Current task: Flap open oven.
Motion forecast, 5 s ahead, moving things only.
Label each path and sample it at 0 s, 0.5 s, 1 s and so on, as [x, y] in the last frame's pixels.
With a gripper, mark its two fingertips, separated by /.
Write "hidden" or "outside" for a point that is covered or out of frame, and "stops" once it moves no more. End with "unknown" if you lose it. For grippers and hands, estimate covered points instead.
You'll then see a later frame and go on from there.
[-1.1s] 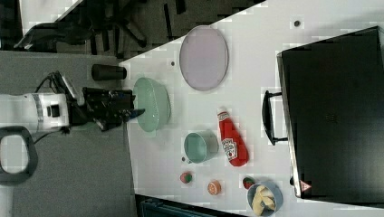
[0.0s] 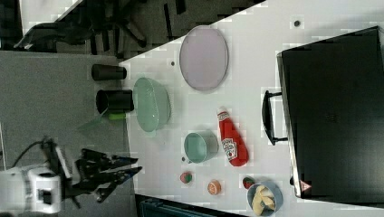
oven door with black handle: [284, 118] [284, 118] [284, 118] [284, 118] [284, 118] [284, 118] [284, 118] [279, 117] [275, 117] [271, 116] [271, 116]
robot gripper: [138, 160]/[142, 168] [167, 150]/[172, 156] [197, 139]/[202, 145] [226, 129]/[232, 133] [259, 123]/[264, 121] [269, 120]/[275, 117] [274, 118]/[280, 116] [266, 117]/[272, 116] [258, 117]/[264, 116] [251, 116]/[255, 116] [248, 118]/[253, 118]

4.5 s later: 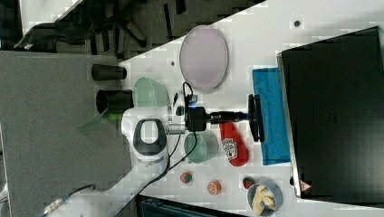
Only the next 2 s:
robot gripper: [251, 116]/[256, 116] [248, 118]/[253, 118] [246, 119]/[250, 119] [244, 121]/[247, 120] [177, 113]/[181, 116]

